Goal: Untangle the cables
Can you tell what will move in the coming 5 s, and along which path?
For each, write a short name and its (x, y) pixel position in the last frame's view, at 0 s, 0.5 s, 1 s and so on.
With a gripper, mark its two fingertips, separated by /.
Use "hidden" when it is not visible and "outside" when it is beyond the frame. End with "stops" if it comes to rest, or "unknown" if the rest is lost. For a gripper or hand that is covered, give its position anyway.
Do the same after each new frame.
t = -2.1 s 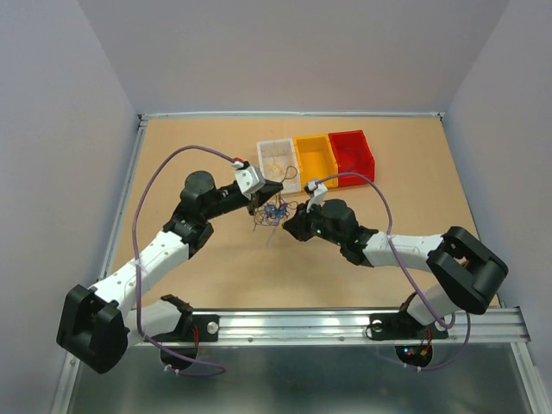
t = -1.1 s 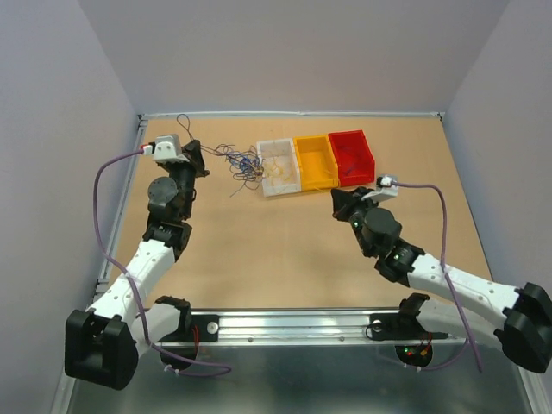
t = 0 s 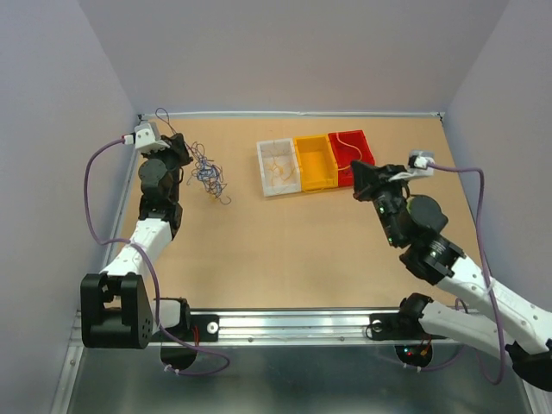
blue cable: (208, 174) (191, 164) (201, 174) (198, 165) (195, 161) (208, 177) (220, 168) (242, 181) (283, 221) (272, 222) (255, 212)
long purple cable: (195, 159) (183, 148) (188, 154) (188, 150) (185, 147) (198, 157) (214, 152) (240, 165) (281, 207) (274, 207) (244, 188)
short dark purple cable: (212, 182) (194, 168) (204, 184) (203, 172) (197, 167) (212, 186) (222, 176) (243, 189) (287, 233) (269, 232) (261, 227)
yellow cable: (342, 166) (292, 157) (292, 131) (291, 137) (282, 165) (279, 173) stops
yellow cable: (210, 182) (193, 173) (203, 189) (200, 174) (196, 169) (208, 194) (220, 177) (240, 192) (285, 230) (271, 230) (261, 222)
robot's left gripper: (179, 134)/(179, 134) (179, 134)/(179, 134) (179, 133)/(180, 133) (180, 133)/(180, 133) (181, 133)/(182, 133) (191, 134)/(191, 134) (211, 138)/(211, 138) (235, 147)/(236, 147) (274, 185)/(275, 185) (278, 186)/(278, 187) (233, 152)/(233, 153)
robot's right gripper: (351, 160)/(351, 160) (302, 139)/(302, 139) (311, 117)/(311, 117) (299, 132)/(299, 132) (283, 161)/(283, 161) (280, 177)/(282, 177) (273, 150)/(297, 146) (291, 216)/(311, 209) (278, 215)/(292, 201) (268, 228)/(271, 224) (262, 237)/(262, 237)

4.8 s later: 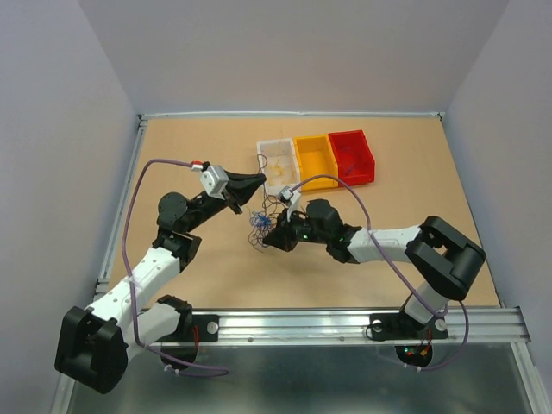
blue cable: (262, 224) (245, 195) (280, 181) (303, 184) (333, 184) (329, 194) (284, 221) (271, 229) (272, 237) (274, 246) (274, 254)
long purple cable: (267, 202) (210, 167) (221, 166) (227, 169) (230, 166) (239, 177) (251, 172) (268, 173) (251, 129) (234, 85) (205, 92)
short dark purple cable: (262, 237) (260, 211) (318, 185) (340, 190) (379, 190) (364, 201) (299, 218) (283, 226) (280, 231) (277, 236) (277, 240)
yellow cable: (263, 233) (257, 207) (317, 195) (339, 202) (368, 209) (378, 227) (310, 236) (297, 237) stops
robot's left gripper: (264, 175)/(264, 175) (180, 142)/(180, 142) (170, 143)/(170, 143) (163, 143)/(163, 143) (161, 144)/(161, 144) (166, 143)/(166, 143) (223, 120)/(224, 121) (271, 152)/(271, 153) (268, 127)/(269, 127) (221, 37)/(222, 38) (187, 32)/(188, 32)
robot's right gripper: (262, 240)/(262, 240) (272, 212)/(272, 212) (335, 185)/(335, 185) (366, 192)/(366, 192) (431, 194)/(431, 194) (394, 193)/(394, 193) (307, 222)/(326, 204) (290, 218)/(307, 193) (257, 223)/(263, 208) (263, 239)/(263, 239) (276, 247)/(291, 234)

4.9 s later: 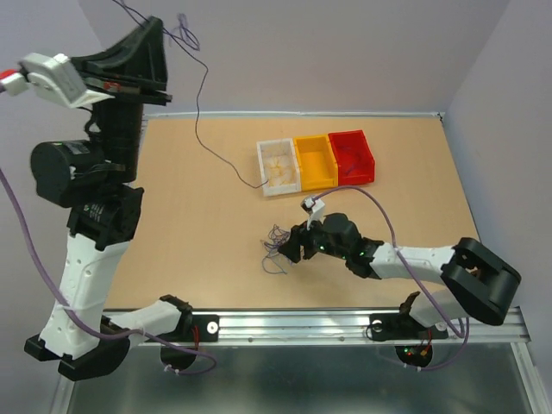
long purple cable: (197, 88) (260, 115) (308, 114) (323, 110) (349, 114) (371, 113) (372, 112) (332, 119) (349, 100) (363, 98) (357, 106)
robot's left gripper: (166, 15)/(167, 15) (270, 113)/(270, 113) (303, 86)/(304, 86) (313, 72)/(313, 72) (352, 88)/(352, 89) (380, 91)/(381, 91) (367, 61)/(367, 61) (324, 94)/(325, 94) (347, 63)/(348, 63) (365, 62)/(365, 62) (355, 83)/(355, 83)
robot's right gripper: (276, 250)/(288, 240) (301, 205)/(322, 193) (328, 204)/(350, 195) (327, 204)/(350, 197) (355, 197)/(376, 193) (360, 196)/(381, 193) (365, 197)/(386, 196) (372, 196)/(393, 196) stops

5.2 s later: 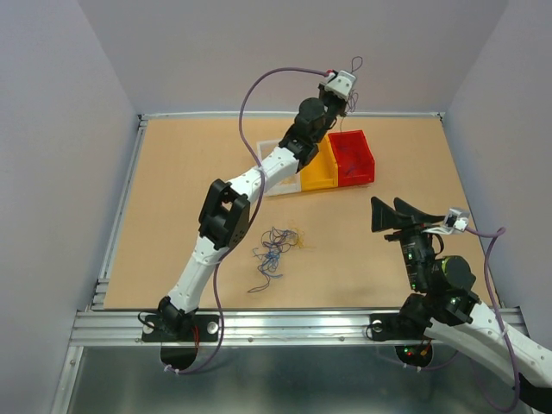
long purple cable: (352, 108) (344, 97) (354, 136) (354, 144) (353, 160) (355, 169) (355, 171) (354, 171) (353, 171) (352, 167) (349, 163)
robot's left gripper: (347, 80)/(347, 80) (342, 64)/(343, 64) (350, 117)/(350, 117) (352, 125)/(352, 125) (350, 159)/(352, 160) (343, 156)/(353, 161) (311, 137)/(330, 151) (260, 184)/(279, 204) (264, 183)/(282, 204) stops
robot's right gripper: (371, 196)/(392, 196) (370, 197)/(390, 197) (370, 197)/(390, 197) (369, 197)/(390, 197) (368, 197)/(389, 197) (372, 195)/(393, 197) (343, 199)/(372, 202) (353, 195)/(377, 201) (358, 186)/(376, 186) (366, 184)/(366, 184) (349, 154)/(349, 154)

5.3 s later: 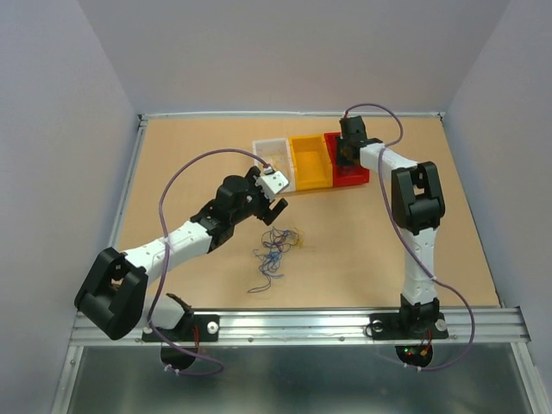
short dark purple cable: (279, 240) (279, 240) (279, 240) (279, 240) (279, 240) (279, 240) (279, 228) (277, 226) (276, 229) (280, 226) (226, 186)
yellow cable: (296, 238) (296, 238) (296, 238) (296, 238) (296, 238) (296, 238) (297, 215) (294, 206) (288, 208) (289, 207) (357, 182)
robot's left gripper: (266, 184)/(283, 205) (269, 190)/(284, 214) (271, 195)/(284, 220) (264, 197)/(277, 223) (248, 187)/(263, 211) (255, 193)/(267, 219) (259, 199)/(268, 225) (258, 203)/(267, 232) (263, 209)/(270, 239) (284, 221)/(284, 221) (219, 172)/(219, 172)
robot's right gripper: (342, 163)/(342, 163) (339, 157)/(354, 158) (335, 176)/(357, 178) (295, 207)/(314, 201) (289, 236)/(307, 226) (299, 235)/(299, 235) (302, 205)/(302, 205) (296, 205)/(296, 205) (294, 206)/(294, 206) (293, 205)/(293, 205) (378, 181)/(378, 181)

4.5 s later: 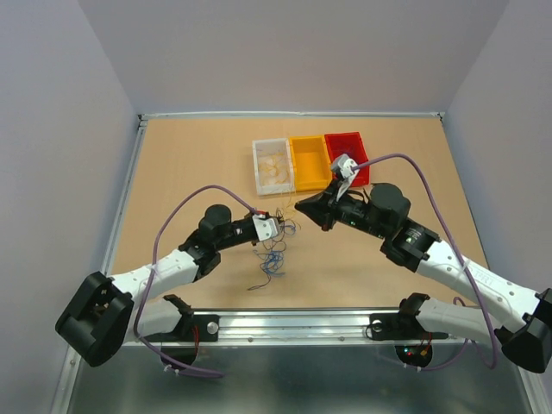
red bin: (347, 160) (347, 160) (347, 160) (347, 157) (346, 153) (344, 149) stops
long purple cable: (347, 160) (347, 160) (347, 160) (347, 157) (346, 153) (344, 148) (343, 147) (343, 147) (343, 147) (343, 147) hidden
short dark purple cable: (280, 226) (222, 183) (199, 164) (200, 163) (207, 165) (216, 168) (238, 180) (259, 206) (267, 216) (304, 189) hidden
yellow cable: (289, 207) (361, 180) (338, 173) (284, 169) (272, 164) stops
robot's left gripper: (282, 219)/(282, 219) (214, 170)/(214, 170) (205, 166)/(205, 166) (206, 165)/(206, 165) (207, 166)/(207, 166) (213, 168)/(213, 168) (250, 188)/(250, 188) (269, 215)/(269, 215) (273, 227)/(273, 227) (266, 207)/(271, 231) (249, 186)/(260, 211)
robot's right gripper: (294, 205)/(294, 205) (385, 180)/(385, 180) (336, 176)/(336, 176) (276, 154)/(276, 154) (276, 174)/(276, 174) (277, 163)/(299, 158) (285, 208)/(307, 198) (265, 220)/(279, 203) (260, 222)/(271, 208) (282, 195)/(282, 195) (344, 136)/(344, 136)

